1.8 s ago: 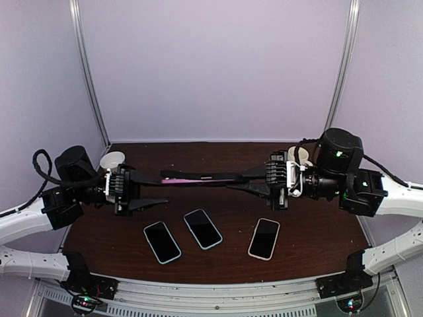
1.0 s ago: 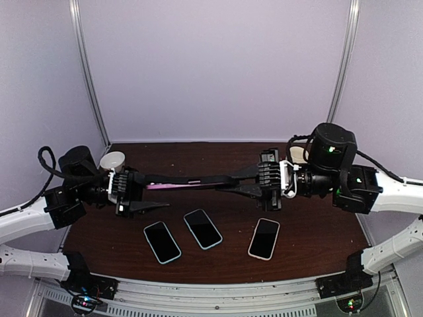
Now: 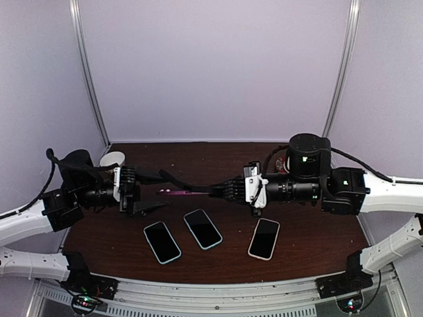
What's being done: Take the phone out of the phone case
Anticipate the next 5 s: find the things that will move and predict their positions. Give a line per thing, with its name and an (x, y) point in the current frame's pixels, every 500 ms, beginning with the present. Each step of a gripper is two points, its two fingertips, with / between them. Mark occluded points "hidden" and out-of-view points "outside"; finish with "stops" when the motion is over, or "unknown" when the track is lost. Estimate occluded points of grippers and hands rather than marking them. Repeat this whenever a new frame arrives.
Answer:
pink phone: (192, 192) (194, 192) (193, 193) (191, 194) (193, 198) (195, 205) (196, 222) (194, 226) stops
black phone case: (192, 185) (194, 187) (193, 188) (191, 190) (193, 194) (197, 201) (199, 220) (195, 226) (195, 228) (200, 228) (202, 227)
robot's left gripper: (170, 179)/(171, 203) (171, 185)/(172, 200) (172, 188)/(172, 202) (176, 197)/(176, 201) (177, 195)/(177, 200) (183, 198)/(183, 202) (188, 219)/(187, 221) (184, 223)/(183, 225) stops
robot's right gripper: (210, 194)/(210, 190) (211, 193)/(212, 189) (211, 194)/(211, 191) (206, 199)/(206, 196) (218, 220)/(220, 183) (229, 206)/(242, 178) (203, 222)/(219, 201) (187, 237)/(203, 217) (190, 239)/(207, 220) (193, 240)/(208, 222) (195, 236)/(208, 222)

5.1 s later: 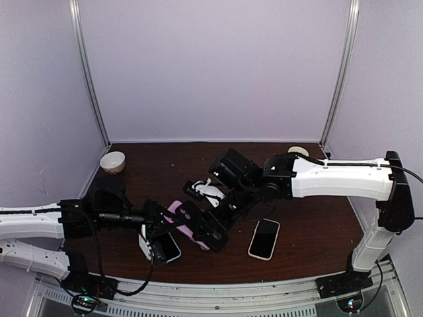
pink phone: (194, 226) (192, 225) (192, 225) (193, 226) (193, 228) (194, 228) (194, 228) (198, 226) (225, 215) (257, 207) (295, 208)
black phone case: (202, 227) (234, 190) (248, 198) (251, 199) (251, 199) (251, 199) (251, 199) (251, 199) hidden hidden (251, 199)
robot's left gripper: (182, 222)/(181, 224) (182, 221)/(181, 223) (182, 221)/(181, 223) (183, 222)/(182, 224) (183, 224)/(182, 226) (183, 224)/(182, 226) (183, 224)/(182, 226) (185, 221)/(182, 225) (188, 204)/(184, 217) (194, 177)/(195, 208) (199, 155)/(216, 182)
robot's right gripper: (195, 235)/(209, 221) (224, 196)/(242, 189) (240, 186)/(263, 180) (221, 209)/(239, 193) (192, 237)/(206, 215) (184, 235)/(202, 214) (183, 240)/(199, 221) (185, 236)/(199, 220) (204, 225)/(219, 210) (249, 211)/(267, 202) (286, 209)/(304, 207)

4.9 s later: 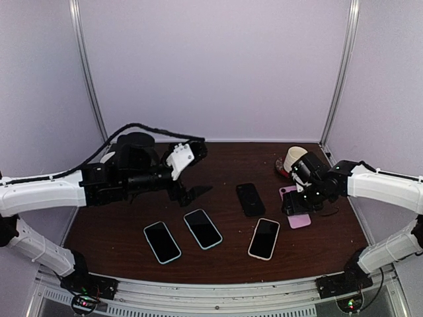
pink phone: (295, 207) (299, 213) (295, 217) stops
teal phone: (264, 239) (264, 239) (264, 239) (264, 239) (264, 239) (264, 239) (264, 239) (264, 239) (259, 236) (249, 214) (250, 206)
pale pink phone case: (264, 239) (264, 239) (264, 239) (264, 239) (264, 239) (264, 239) (264, 239) (264, 239) (259, 236) (249, 214) (250, 206)
robot's left gripper: (196, 157)/(211, 188) (205, 186)/(228, 200) (221, 209)/(247, 219) (237, 226)/(264, 235) (248, 233)/(274, 244) (248, 238)/(274, 250) (251, 243)/(277, 254) (249, 242)/(274, 251) (242, 242)/(261, 252) (229, 210)/(246, 227) (231, 198)/(245, 220)
robot's right gripper: (284, 209)/(302, 207) (290, 214)/(308, 214) (287, 213)/(307, 212) (294, 200)/(317, 200) (302, 194)/(326, 196) (301, 200)/(325, 203) (300, 200)/(324, 202) (300, 199)/(323, 201) (304, 187)/(325, 191) (291, 180)/(306, 184) (274, 199)/(279, 202)

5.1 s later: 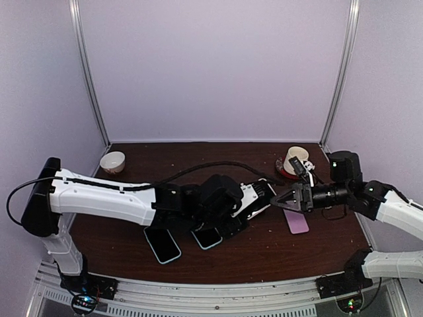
teal phone: (251, 205) (254, 205) (256, 205) (258, 196) (260, 185) (249, 210) (233, 225) (229, 229) (227, 235) (223, 240) (219, 246)
pale pink phone case: (251, 205) (254, 205) (256, 205) (258, 196) (260, 185) (249, 210) (233, 225) (229, 229) (227, 235) (223, 240) (219, 246)
robot's left gripper: (233, 198)/(246, 220) (240, 201)/(252, 225) (240, 199)/(252, 224) (231, 186)/(244, 221) (197, 171)/(206, 206) (193, 203)/(190, 236) (202, 220)/(196, 243) (205, 234)/(200, 249) (205, 239)/(201, 248) (201, 245)/(197, 252) (200, 252)/(196, 258)
robot's right gripper: (271, 202)/(277, 205) (268, 204)/(271, 205) (267, 205)/(267, 205) (269, 197)/(269, 197) (275, 183)/(276, 182) (262, 210)/(262, 206) (245, 221)/(244, 217) (242, 225)/(241, 222) (241, 229)/(239, 226) (237, 235)/(235, 232) (233, 241)/(232, 238)

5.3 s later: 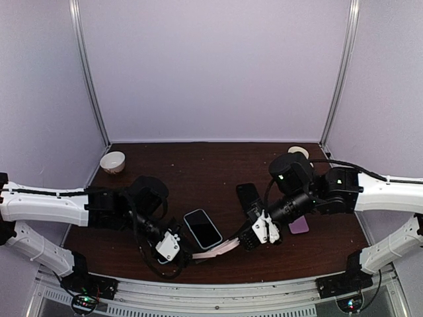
teal phone: (217, 250) (227, 231) (231, 200) (223, 191) (217, 192) (211, 188) (204, 190) (200, 193) (201, 198) (213, 190) (230, 175)
pale pink phone case: (217, 250) (227, 231) (231, 198) (223, 189) (216, 190) (211, 187) (204, 187) (200, 190) (200, 192) (213, 184) (230, 170)
robot's left gripper: (199, 254)/(195, 259) (203, 225)/(195, 242) (193, 188)/(192, 208) (190, 192)/(187, 212) (188, 197)/(186, 209) (185, 199)/(184, 205) (179, 205)/(178, 212) (180, 214)/(179, 220) (180, 203)/(179, 208) (179, 188)/(178, 202) (171, 180)/(171, 193)
robot's right gripper: (232, 243)/(230, 240) (239, 229)/(238, 226) (249, 197)/(249, 192) (244, 186)/(244, 182) (235, 190)/(235, 185) (232, 188)/(231, 183) (224, 189)/(223, 185) (220, 195)/(218, 192) (220, 197)/(218, 194) (232, 193)/(231, 189) (251, 173)/(251, 168)

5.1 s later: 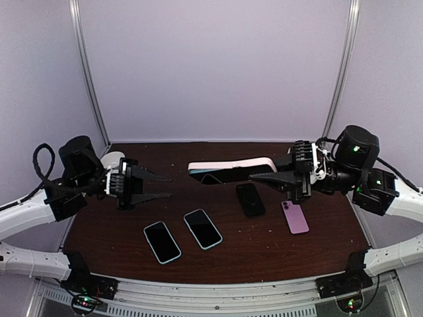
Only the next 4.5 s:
teal phone: (232, 173) (227, 172) (223, 181) (220, 187) (212, 189) (205, 187) (203, 184) (207, 196) (212, 207) (214, 214)
pale pink phone case: (232, 168) (227, 168) (222, 177) (219, 183) (211, 183) (204, 181) (202, 179) (207, 191) (213, 203) (216, 211)
robot's left gripper: (172, 181)/(171, 194) (175, 186)/(173, 201) (177, 187)/(174, 201) (177, 187)/(175, 202) (179, 188)/(177, 202) (182, 187)/(181, 197) (183, 186)/(182, 189) (188, 196)/(188, 199) (192, 202)/(192, 204) (199, 208)/(198, 210)
robot's right gripper: (250, 173)/(250, 169) (246, 172)/(246, 168) (241, 180)/(241, 176) (238, 187)/(238, 183) (229, 189)/(229, 185) (220, 188)/(220, 184) (218, 194)/(217, 174) (238, 208)/(242, 165) (248, 194)/(259, 162) (245, 211)/(255, 179)

